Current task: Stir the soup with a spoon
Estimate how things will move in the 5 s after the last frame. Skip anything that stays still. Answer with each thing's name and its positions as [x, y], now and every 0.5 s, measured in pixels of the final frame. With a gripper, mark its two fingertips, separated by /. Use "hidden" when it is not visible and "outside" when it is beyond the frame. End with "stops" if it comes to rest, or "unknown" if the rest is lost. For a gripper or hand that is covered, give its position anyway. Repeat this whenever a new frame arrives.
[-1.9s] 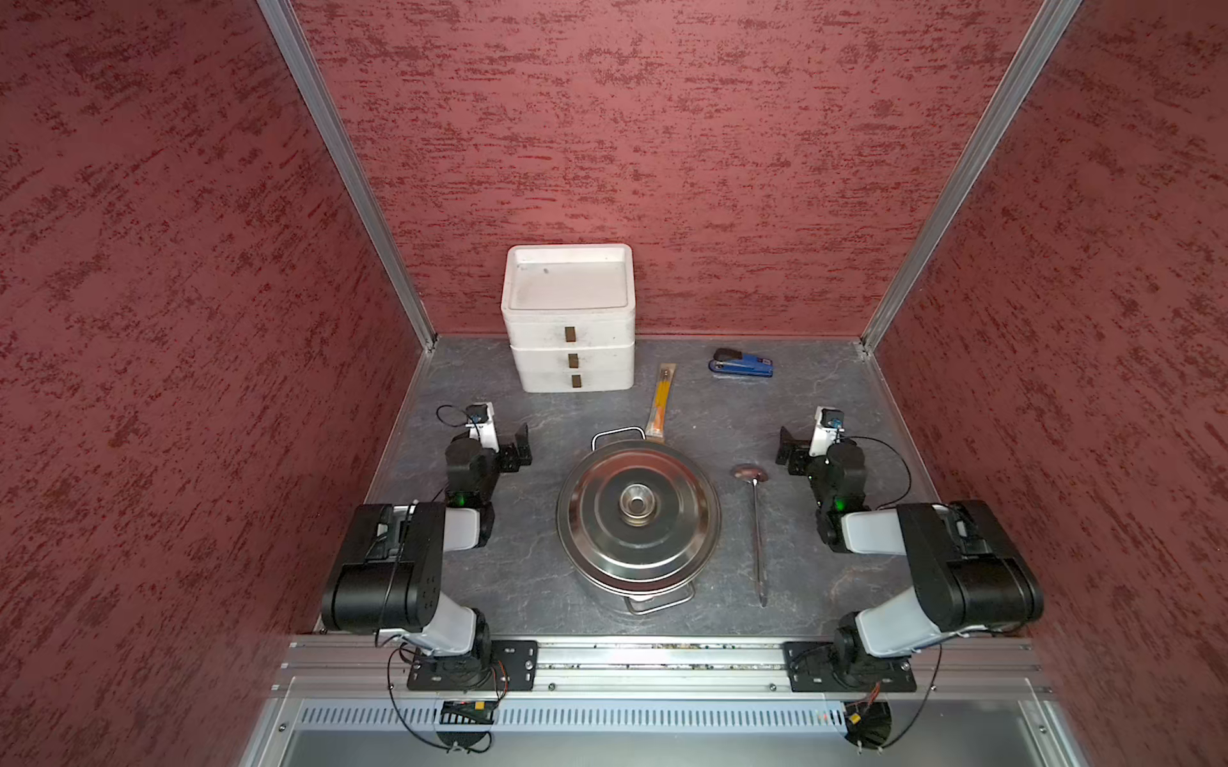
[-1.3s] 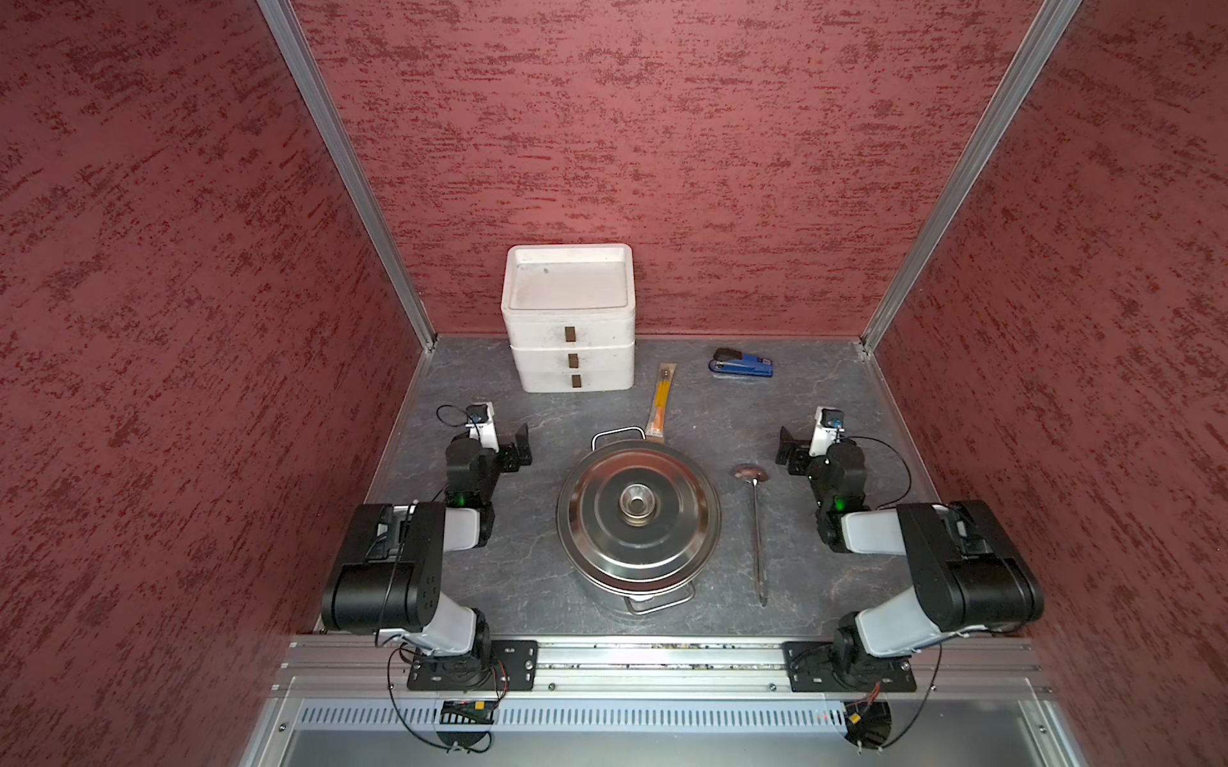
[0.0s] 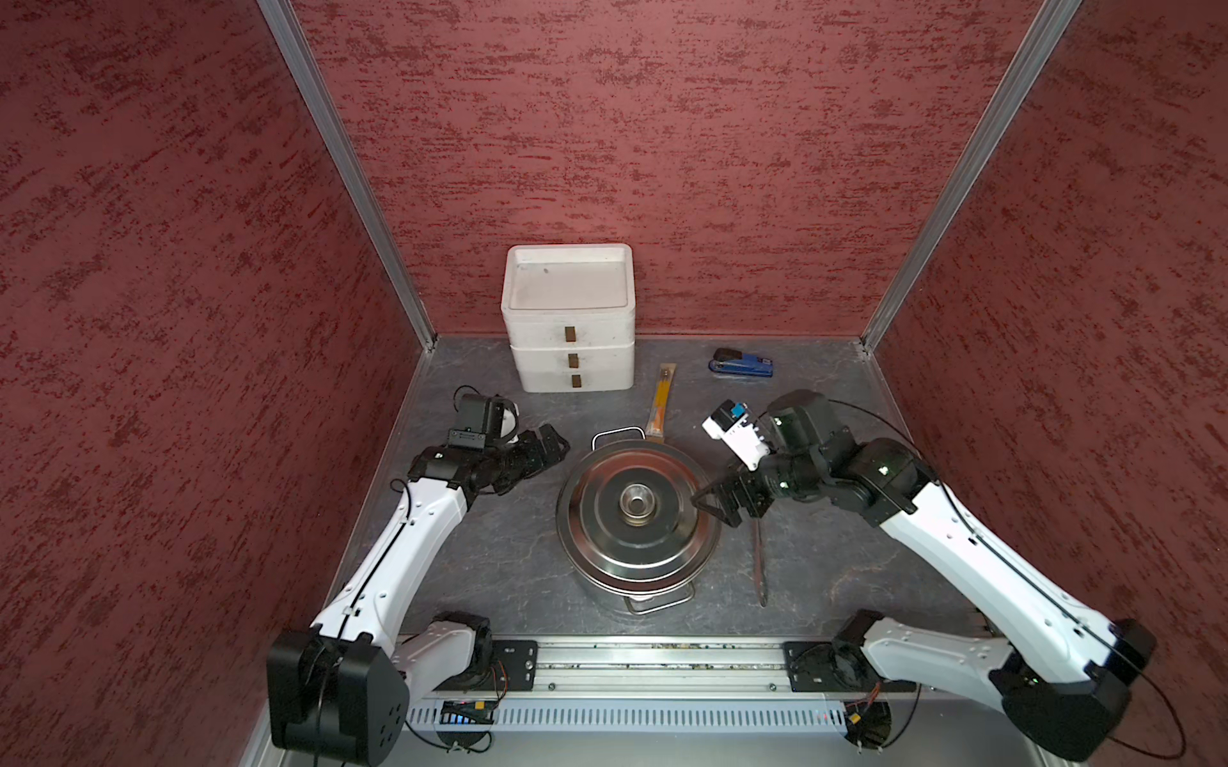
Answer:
steel pot lid: [639, 514] [639, 514] [639, 514] [639, 514] [638, 512] [634, 501] [652, 437] [773, 423] [820, 425] stops
robot's left gripper: [527, 469]/[567, 446] [511, 468]/[554, 446] [502, 471]/[547, 449] [500, 471]/[546, 450] [500, 471]/[546, 450] [499, 470]/[545, 449] [485, 465]/[532, 442] [480, 457]/[526, 432] [478, 451]/[522, 424] [480, 443]/[522, 414] [479, 432]/[523, 405]
robot's right gripper: [693, 501]/[723, 470] [642, 546]/[666, 499] [623, 524]/[650, 479] [622, 517]/[644, 478] [625, 515]/[643, 484] [626, 513]/[644, 484] [651, 424]/[676, 403] [812, 378]/[843, 384] [816, 410]/[843, 418] [813, 409]/[839, 416] [810, 398]/[849, 410]

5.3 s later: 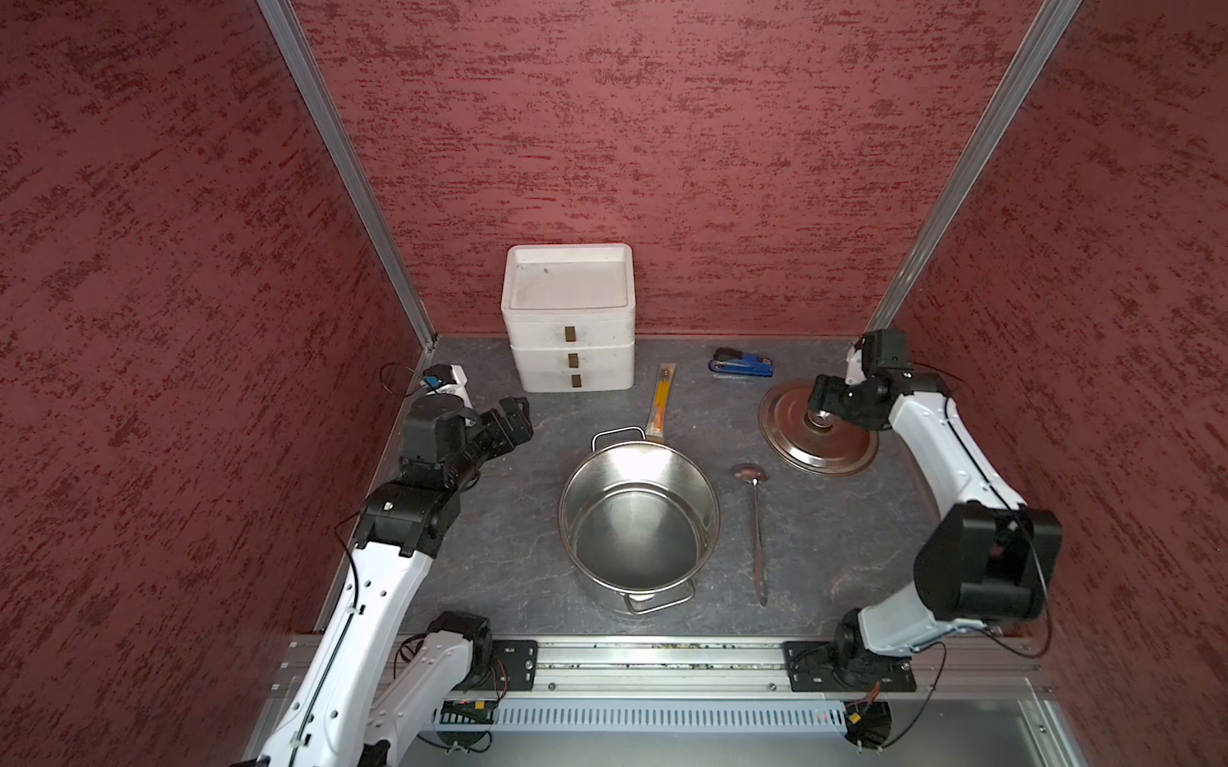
long metal spoon: [756, 529] [756, 529] [756, 529] [751, 531] [741, 500] [729, 460] [707, 471] [691, 470] [628, 500] [604, 524] [622, 531]
robot's left gripper: [476, 420]/[525, 401] [513, 387]/[562, 393] [549, 389]/[595, 409] [537, 400]/[585, 422] [596, 415]/[627, 471] [685, 456]/[683, 509] [730, 502]/[728, 529] [726, 502]/[726, 504] [620, 460]/[622, 463] [626, 475]/[628, 477] [633, 440]/[635, 441]
robot's right gripper: [811, 399]/[852, 412] [757, 522]/[788, 533] [740, 515]/[763, 525] [745, 517]/[751, 519] [765, 453]/[767, 453] [714, 436]/[715, 437] [690, 447]/[691, 448] [681, 441]/[689, 456] [747, 451]/[771, 468] [751, 447]/[792, 454] [765, 459]/[806, 459]

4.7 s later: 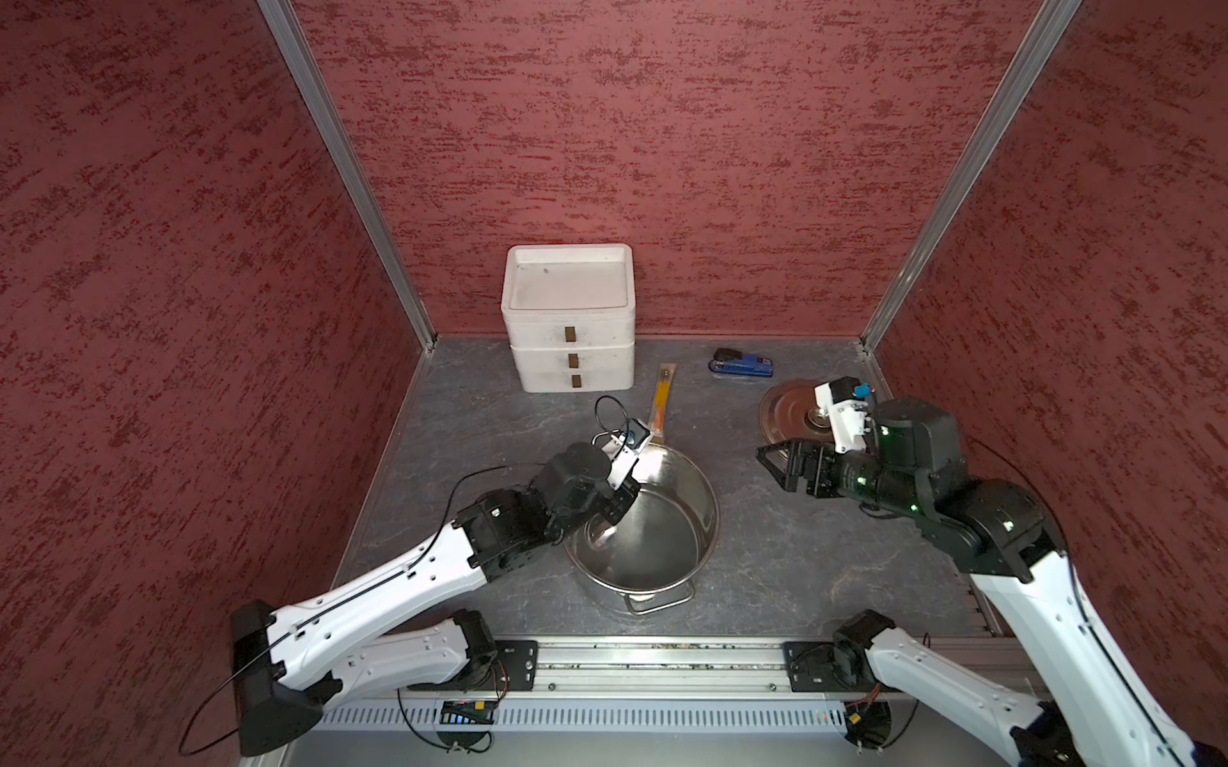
long metal spoon: [606, 522] [632, 538] [658, 554] [665, 562] [591, 537] [610, 499] [670, 497] [653, 549] [644, 545] [638, 505] [642, 502]
robot's left gripper: [633, 459]/[635, 461] [652, 434]/[654, 435] [726, 458]/[728, 460] [721, 532]/[723, 535] [608, 470]/[610, 472] [633, 433]/[635, 434] [710, 439]/[711, 441] [723, 506]/[724, 509] [641, 493]/[643, 495] [619, 437]/[621, 438] [701, 428]/[702, 430]
robot's right gripper: [759, 453]/[800, 454] [767, 461]/[808, 461] [772, 465]/[815, 463] [775, 474]/[815, 474] [774, 473]/[814, 474] [780, 474]/[819, 476] [792, 479]/[832, 482] [794, 482]/[834, 485] [788, 478]/[828, 481] [790, 478]/[829, 481] [799, 483]/[838, 488]

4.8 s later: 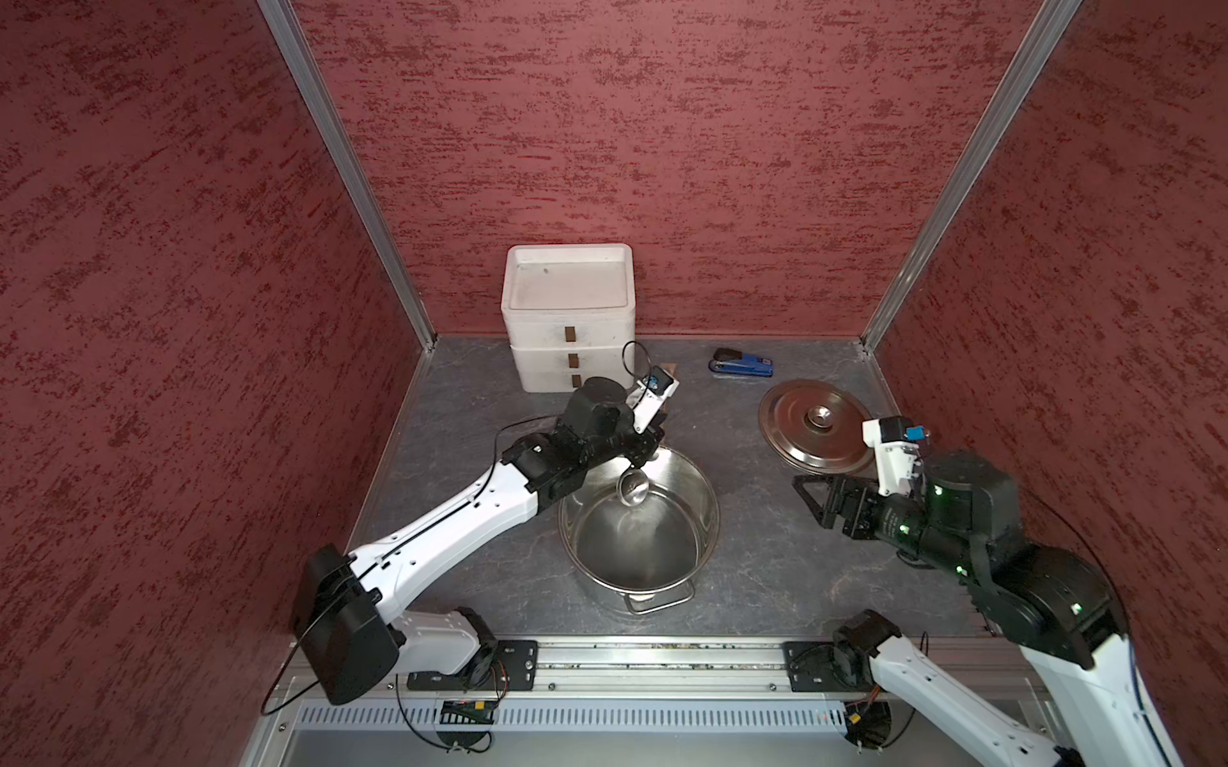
long metal spoon: [635, 481] [653, 534] [654, 553] [630, 522] [624, 497] [670, 522] [650, 558] [612, 536] [620, 487] [683, 516] [657, 508]
robot's left gripper: [664, 415]/[665, 417] [736, 474]/[737, 477] [686, 525]/[687, 528] [605, 461]/[607, 463] [649, 423]/[651, 425] [730, 462]/[731, 464] [709, 523]/[710, 525] [606, 462]/[607, 464] [639, 417]/[641, 419] [723, 456]/[725, 458] [685, 506]/[686, 509]

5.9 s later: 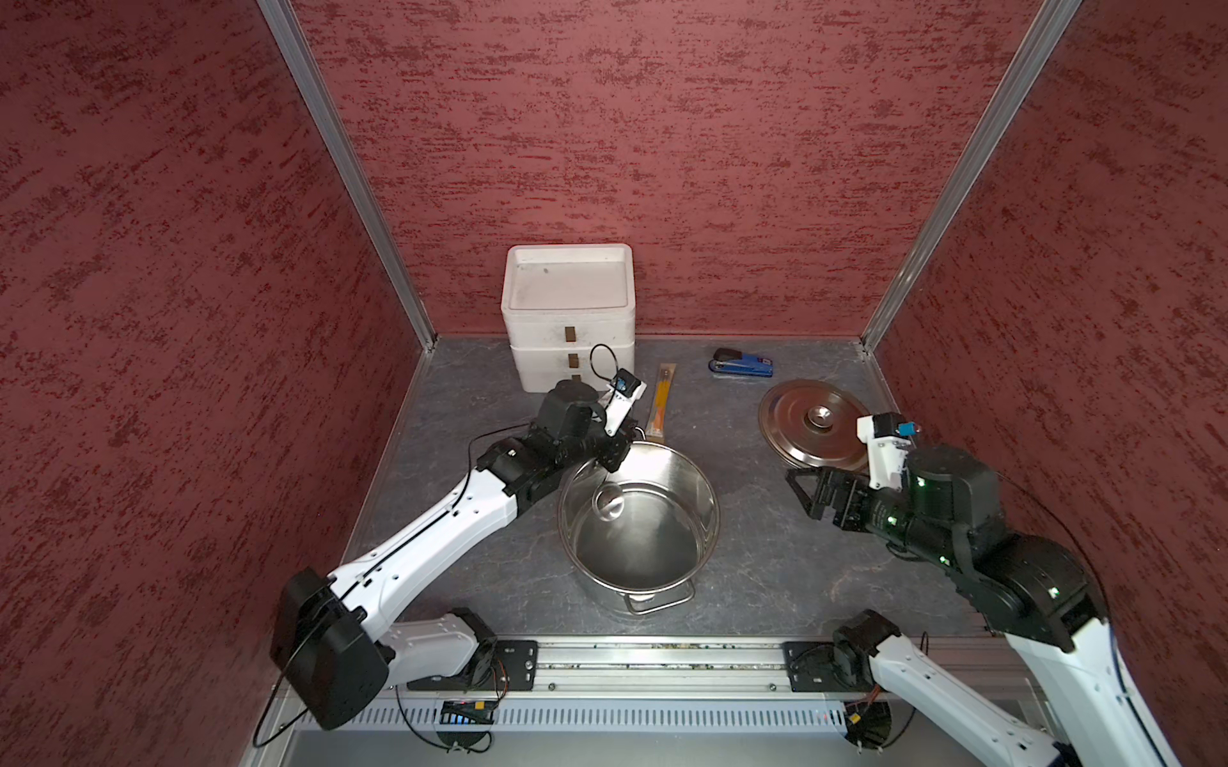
long metal spoon: [610, 495] [677, 502] [652, 554] [600, 541] [614, 501] [667, 510] [661, 549] [599, 552] [613, 507] [661, 514] [659, 561]
robot's left gripper: [634, 422]/[636, 424] [716, 440]/[717, 442] [703, 514]/[704, 516] [604, 471]/[606, 472] [629, 423]/[631, 424] [715, 446]/[717, 448] [725, 526]/[726, 528] [624, 486]/[626, 488] [631, 433]/[633, 434] [716, 448]/[717, 450] [715, 530]/[716, 532]

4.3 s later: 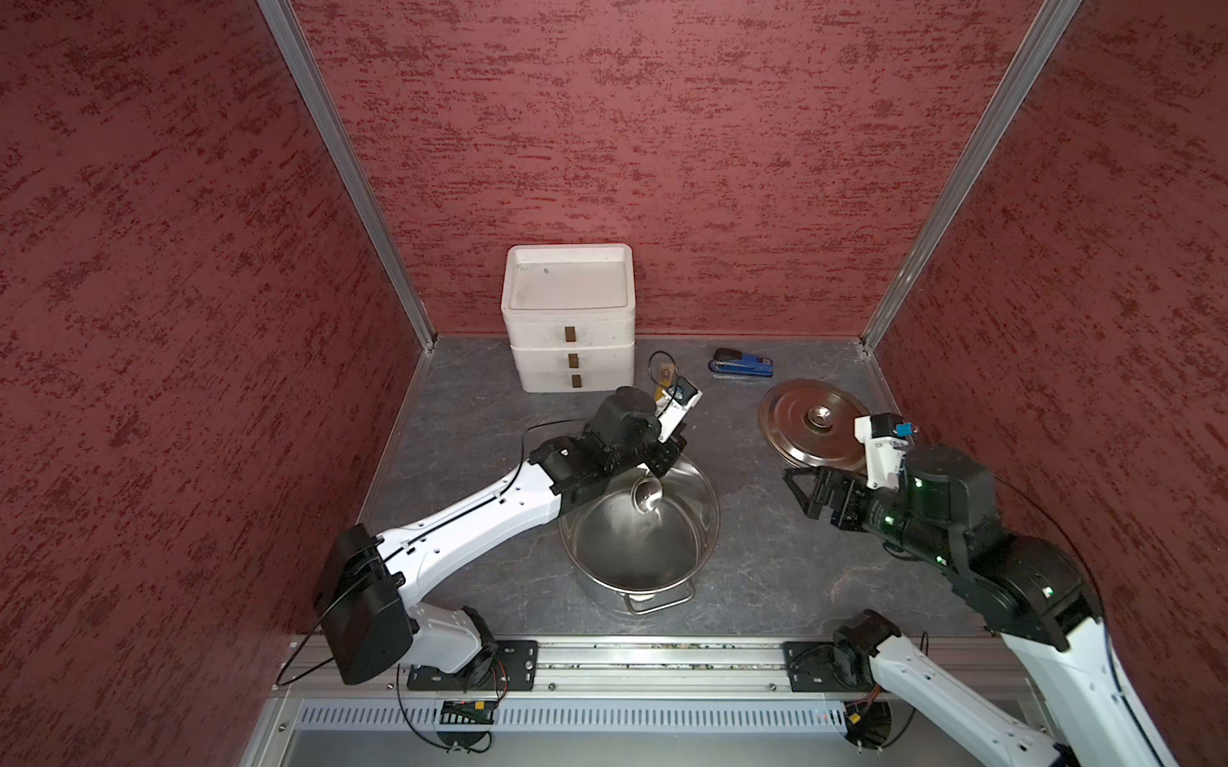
long metal spoon: [649, 489] [679, 552] [629, 573] [589, 525] [639, 515] [683, 529] [649, 575] [604, 523] [624, 539] [644, 554] [647, 570]
robot's left gripper: [682, 424]/[684, 426] [730, 504]/[731, 507] [669, 523]/[671, 526] [612, 456]/[614, 457] [657, 423]/[659, 424] [730, 476]/[731, 478] [696, 523]/[698, 526] [633, 454]/[635, 456] [667, 418]/[669, 420] [733, 467]/[735, 469] [697, 515]/[698, 518]

